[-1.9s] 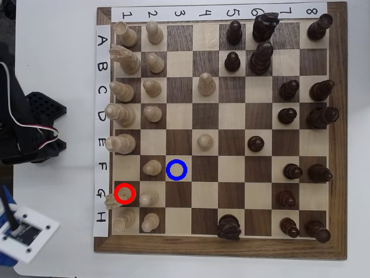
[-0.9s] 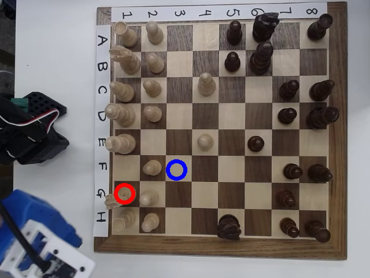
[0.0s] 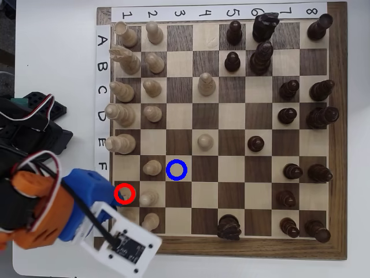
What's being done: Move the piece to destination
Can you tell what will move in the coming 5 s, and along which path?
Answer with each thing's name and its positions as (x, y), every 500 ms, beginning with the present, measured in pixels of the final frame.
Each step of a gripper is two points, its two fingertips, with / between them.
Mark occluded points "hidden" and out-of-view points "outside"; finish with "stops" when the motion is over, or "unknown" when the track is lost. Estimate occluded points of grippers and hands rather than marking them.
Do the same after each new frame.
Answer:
gripper: (120, 198)/(118, 200) (115, 187)/(107, 197) (122, 191)/(113, 205) (124, 190)/(120, 207) (124, 189)/(123, 214) (126, 194)/(125, 219) (124, 193)/(122, 218) (120, 185)/(117, 210) (116, 178)/(113, 203) (119, 180)/(116, 205) (123, 185)/(120, 209)

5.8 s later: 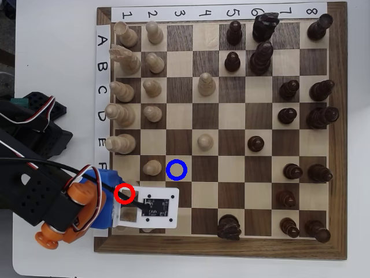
white chess knight: (121, 197) (121, 197) (119, 197) (117, 199) (115, 201) (110, 208) (108, 212) (115, 199) (134, 187) (157, 180) (168, 176)
gripper: (122, 187)/(121, 195) (119, 189)/(118, 198) (113, 188)/(112, 196) (111, 190)/(109, 199) (112, 196)/(110, 205) (111, 203)/(109, 213) (116, 210)/(114, 220) (132, 201)/(130, 212) (154, 183)/(153, 194) (166, 171)/(165, 182) (164, 166)/(162, 176)

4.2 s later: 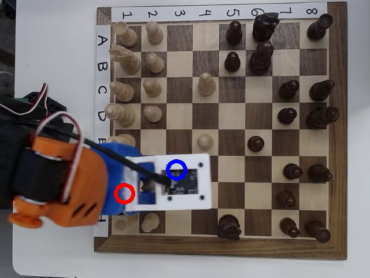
white chess knight: (148, 183) (163, 177) (171, 175) (175, 175) (178, 174) (179, 171) stops
gripper: (161, 178)/(160, 189) (165, 169)/(164, 179) (164, 165)/(162, 175) (167, 164)/(166, 173) (174, 165)/(172, 174) (174, 163)/(172, 172) (174, 160)/(172, 169) (176, 161)/(173, 171) (177, 158)/(173, 174) (177, 155)/(171, 184) (176, 155)/(169, 190)

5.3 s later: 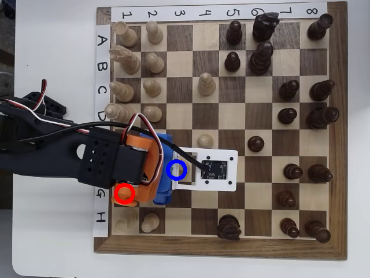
gripper: (173, 155)/(168, 191) (169, 155)/(168, 196) (161, 166)/(167, 206) (135, 236)/(135, 257) outside (44, 274)/(44, 274) (39, 243)/(39, 243) (42, 232)/(42, 232) (42, 227)/(42, 227) stops

